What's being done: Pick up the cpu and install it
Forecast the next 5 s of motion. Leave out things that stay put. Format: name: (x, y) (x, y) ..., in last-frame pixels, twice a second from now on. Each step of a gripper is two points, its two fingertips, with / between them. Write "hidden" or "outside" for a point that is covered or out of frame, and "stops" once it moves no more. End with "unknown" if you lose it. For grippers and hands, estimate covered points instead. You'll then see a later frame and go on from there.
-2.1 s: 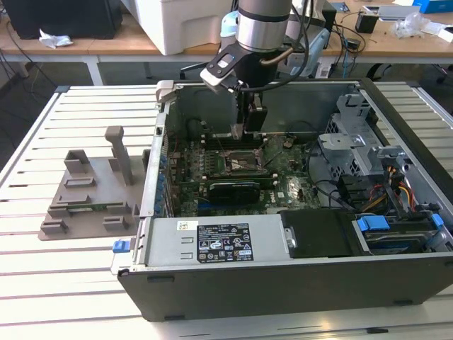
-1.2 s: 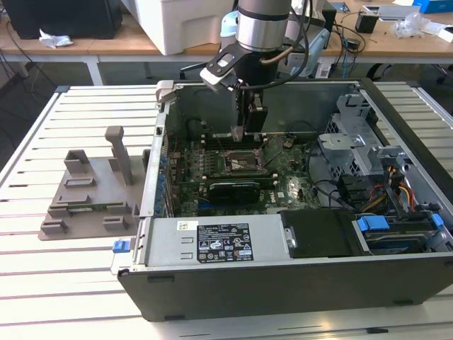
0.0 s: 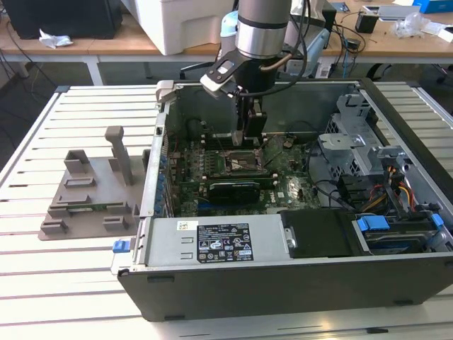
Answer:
square silver CPU: (242, 137) (242, 141) (242, 145) (243, 150) (243, 154) (242, 157) stops
gripper: (246, 147)/(242, 133) (245, 150)/(241, 136) (246, 152)/(242, 139) (246, 156)/(242, 143) (245, 161)/(242, 147) (244, 166)/(242, 152) (243, 167)/(241, 153) (243, 168)/(241, 155) (243, 162)/(241, 152) (242, 158)/(242, 158) (242, 161)/(242, 161)

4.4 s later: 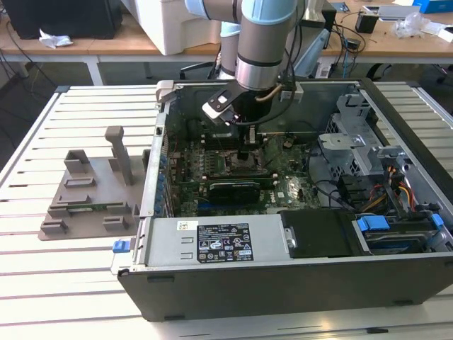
gripper: (242, 159)/(242, 157) (242, 160)/(242, 160) (244, 162)/(244, 162) (247, 155)/(247, 154) (248, 144)/(248, 144) (251, 123)/(251, 123) (251, 117)/(251, 117) stops

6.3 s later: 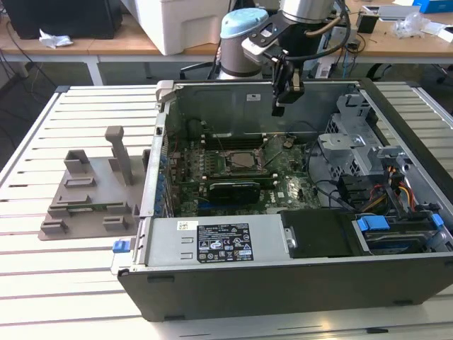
gripper: (274, 115)/(274, 115) (281, 115)/(281, 115) (287, 117)/(287, 117) (288, 122)/(288, 122) (289, 127)/(289, 127) (290, 132)/(290, 132) (289, 138)/(289, 138) (286, 142)/(286, 142) (282, 142)/(282, 142) (279, 142)/(279, 142) (275, 142)/(275, 142)

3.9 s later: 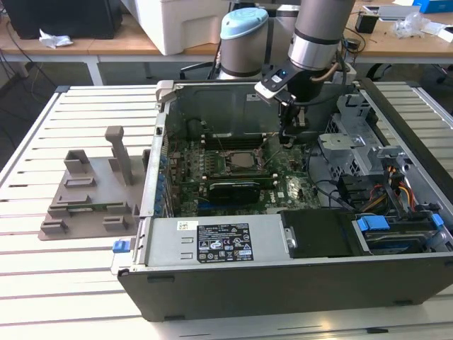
metal CPU socket load plate: (270, 149) (268, 148) (265, 148) (263, 148) (260, 147) (259, 147) (257, 147) (256, 148) (254, 148) stops
gripper: (282, 142)/(282, 142) (280, 142)/(280, 142) (276, 142)/(276, 142) (271, 143)/(271, 143) (270, 143)/(269, 143) (266, 143)/(266, 143) (264, 143)/(264, 143) (262, 144)/(262, 144) (260, 144)/(260, 144) (259, 144)/(259, 144) (255, 148)/(255, 148)

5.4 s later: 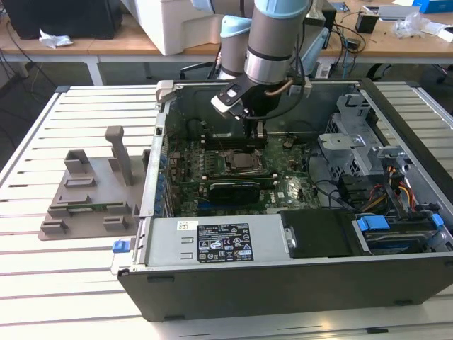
metal CPU socket load plate: (248, 151) (247, 152) (246, 154) (244, 157) stops
gripper: (249, 151)/(249, 151) (244, 152)/(244, 152) (241, 153)/(241, 153) (237, 154)/(237, 154) (233, 156)/(233, 156) (232, 158)/(232, 158) (232, 158)/(232, 158) (235, 154)/(235, 154) (246, 155)/(246, 154) (250, 156)/(250, 156) (251, 143)/(251, 143)

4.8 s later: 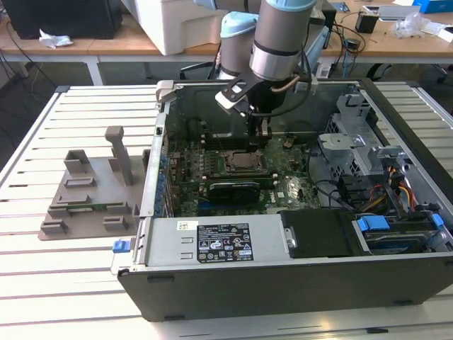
gripper: (250, 149)/(250, 149) (252, 137)/(252, 137) (252, 131)/(252, 131) (253, 126)/(253, 126) stops

